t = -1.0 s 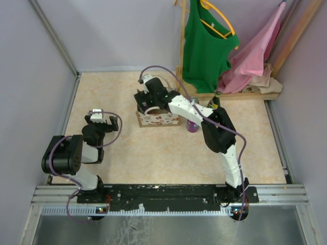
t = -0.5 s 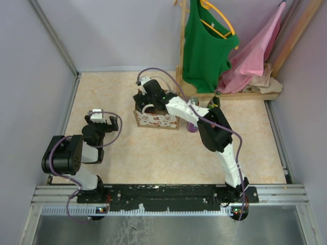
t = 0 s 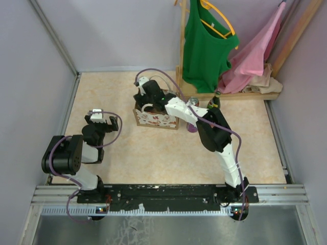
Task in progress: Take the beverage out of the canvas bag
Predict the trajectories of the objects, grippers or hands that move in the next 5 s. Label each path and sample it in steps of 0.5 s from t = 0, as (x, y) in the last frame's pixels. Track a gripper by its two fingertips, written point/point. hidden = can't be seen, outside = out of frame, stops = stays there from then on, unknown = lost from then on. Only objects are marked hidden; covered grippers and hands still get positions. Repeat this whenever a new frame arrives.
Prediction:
patterned canvas bag: (157, 106) (158, 106) (158, 106) (158, 106) (158, 106) (157, 106) (152, 105) (149, 105) stops
purple soda can: hidden hidden (147, 95) hidden hidden hidden (178, 104) (176, 106) (176, 110) (178, 113) (179, 113)
robot's right gripper: (141, 108)/(150, 102) (143, 106)/(151, 100) (144, 84)/(155, 77) (177, 81)/(190, 76) (187, 90)/(200, 87) (183, 97)/(195, 94) (174, 104)/(185, 100) (171, 102)/(181, 98) (172, 109)/(182, 105) (173, 112)/(184, 109) (172, 108)/(187, 104)

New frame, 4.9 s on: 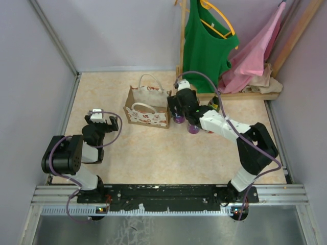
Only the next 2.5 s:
robot's right gripper: (173, 109)/(188, 105) (179, 92)/(198, 89) (233, 99)/(250, 109) (240, 121)/(255, 133) (242, 121)/(256, 134) (242, 122)/(257, 135)

